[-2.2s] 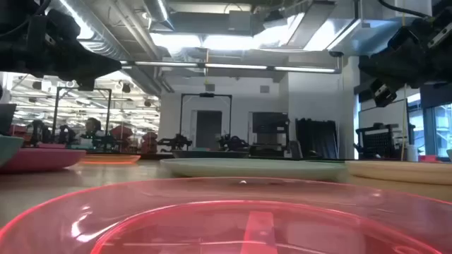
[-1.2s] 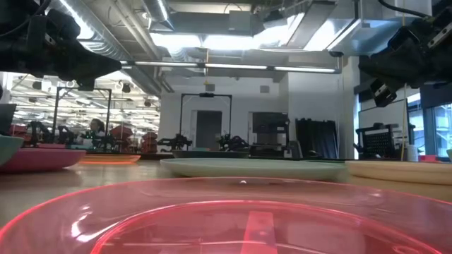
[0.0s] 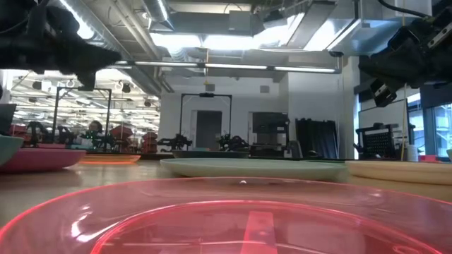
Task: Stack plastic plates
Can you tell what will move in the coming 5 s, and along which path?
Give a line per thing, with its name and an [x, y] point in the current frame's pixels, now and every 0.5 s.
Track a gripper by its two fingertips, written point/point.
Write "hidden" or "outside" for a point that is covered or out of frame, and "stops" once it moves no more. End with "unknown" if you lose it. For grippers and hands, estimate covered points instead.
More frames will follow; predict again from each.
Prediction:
teal plastic plate: [7, 150] [7, 150] [7, 150] [7, 150] [7, 150] [7, 150] [7, 150] [7, 150] [7, 150] [7, 150] [18, 124]
robot's left gripper: [120, 55]/[120, 55] [118, 32]/[118, 31] [127, 32]/[126, 31] [142, 26]/[141, 25] [145, 32]/[140, 22] [136, 14]/outside [82, 69]/[62, 59] [43, 120]/[14, 116] [26, 145]/outside [23, 155]/outside outside
robot's right gripper: [361, 67]/[361, 67] [353, 64]/[353, 64] [346, 72]/[346, 72] [337, 60]/[337, 60] [331, 40]/[331, 40] [329, 40]/[329, 40] [329, 40]/[329, 40] [328, 45]/[328, 45] stops

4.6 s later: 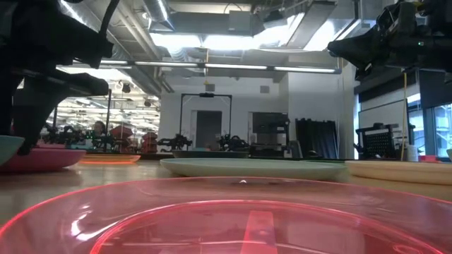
teal plastic plate: [7, 150] [21, 118] [44, 80] [121, 41] [226, 75] [245, 129] [244, 138] [242, 146] [245, 150] [246, 152] [245, 153]
robot's left gripper: [19, 156]/outside outside [41, 90]/[40, 89] [139, 62]/[139, 61] [186, 66]/[187, 65] [203, 110]/[203, 110] [208, 133]/[208, 133] [214, 122]/[218, 122] [218, 82]/[219, 78] [198, 72]/[196, 66] [198, 67]/[196, 61]
robot's right gripper: [328, 46]/[328, 46] [327, 47]/[327, 47] [327, 47]/[327, 47] [327, 47]/[327, 47] [327, 48]/[327, 48] [327, 50]/[327, 50] [327, 50]/[327, 50] [327, 49]/[327, 49] [323, 55]/[323, 55] [331, 33]/[331, 33] [412, 66]/[401, 77]

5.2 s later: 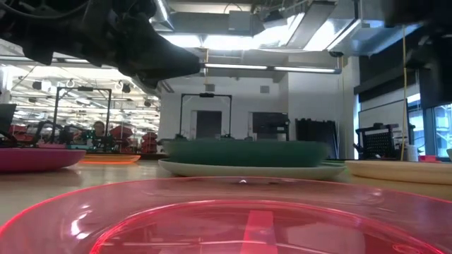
light green plastic plate: [450, 155] [450, 155] [450, 155] [448, 150] [441, 127] [396, 69] [328, 72] [271, 101] [247, 116] [250, 128] [254, 140]
robot's left gripper: [200, 68]/[199, 63] [201, 69]/[200, 65] [202, 70]/[200, 65] [202, 70]/[200, 65] [202, 70]/[200, 65] [202, 70]/[200, 65] [201, 70]/[200, 65] [196, 31]/[190, 21] [192, 11]/outside [192, 14]/[183, 1] [179, 59]/[171, 50]
robot's right gripper: outside outside outside outside outside [403, 90]/[403, 90] [307, 66]/[307, 66] [282, 80]/[282, 80] [266, 115]/[266, 115] [271, 124]/[271, 124] [263, 116]/[265, 117]

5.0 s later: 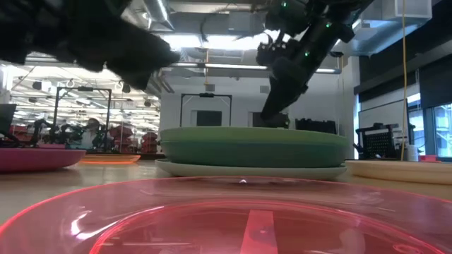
magenta plastic plate: [34, 159] [34, 159] [34, 159] [34, 159] [34, 159] [34, 159] [51, 159] [49, 159] [52, 153] [88, 122] [188, 97]
robot's left gripper: [179, 59]/[171, 50] [184, 94]/[183, 86] [164, 80]/[165, 74] [70, 115]/[72, 112] [40, 150]/[40, 153] [41, 163]/[39, 167] [29, 163]/[29, 163] [33, 159]/[31, 161] [31, 159]/[30, 160] [67, 116]/[66, 116] [164, 90]/[164, 91]
robot's right gripper: [263, 116]/[265, 117] [283, 64]/[272, 66] [283, 22]/[272, 27] [282, 35]/[273, 41] [283, 40]/[274, 45] [283, 40]/[274, 46] [268, 26]/[263, 31] stops

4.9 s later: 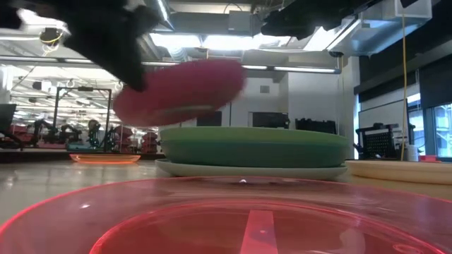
magenta plastic plate: [179, 93] [223, 111] hidden hidden hidden hidden hidden hidden hidden hidden hidden
peach plastic plate: [405, 171] [405, 171] [405, 171] [405, 171] [405, 171] [399, 171] [392, 170] [391, 170] [387, 158] [400, 171] [394, 160]
robot's left gripper: [145, 90]/[144, 90] [206, 108]/[205, 108] [207, 130]/[203, 132] [200, 72]/[193, 69] [188, 53]/[183, 45] [190, 53]/[185, 46] [191, 48]/[187, 40] stops
robot's right gripper: [269, 27]/[264, 33] [269, 28]/[264, 33] [270, 28]/[264, 34] [327, 63]/[320, 71] [415, 148]/[406, 148] [414, 169]/[403, 166] [405, 167]/[404, 166] [403, 164]/[403, 164] [399, 146]/[399, 146] [432, 177]/[424, 175] [416, 169]/[415, 168]

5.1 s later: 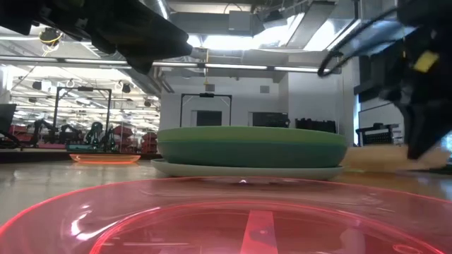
peach plastic plate: [393, 158] [299, 85] [249, 101] hidden hidden hidden hidden hidden hidden hidden hidden
dark gray plastic plate: hidden hidden hidden hidden hidden hidden hidden hidden hidden [214, 115] [225, 90]
robot's left gripper: [192, 50]/[188, 42] [193, 51]/[189, 43] [192, 52]/[189, 45] [193, 46]/[190, 37] [210, 68]/[210, 63] [188, 115]/[186, 118] [184, 147]/[181, 151] [186, 153]/[184, 156] [187, 157]/[186, 158] [199, 117]/[198, 118] [207, 88]/[207, 88]
robot's right gripper: [409, 155]/[408, 155] [323, 71]/[323, 71] [279, 98]/[279, 97] [285, 119]/[284, 119] [288, 89]/[277, 89] [301, 85]/[286, 86] [297, 85]/[283, 86] [296, 84]/[282, 85] [293, 86]/[281, 85] [300, 53]/[288, 55] [319, 40]/[320, 40]

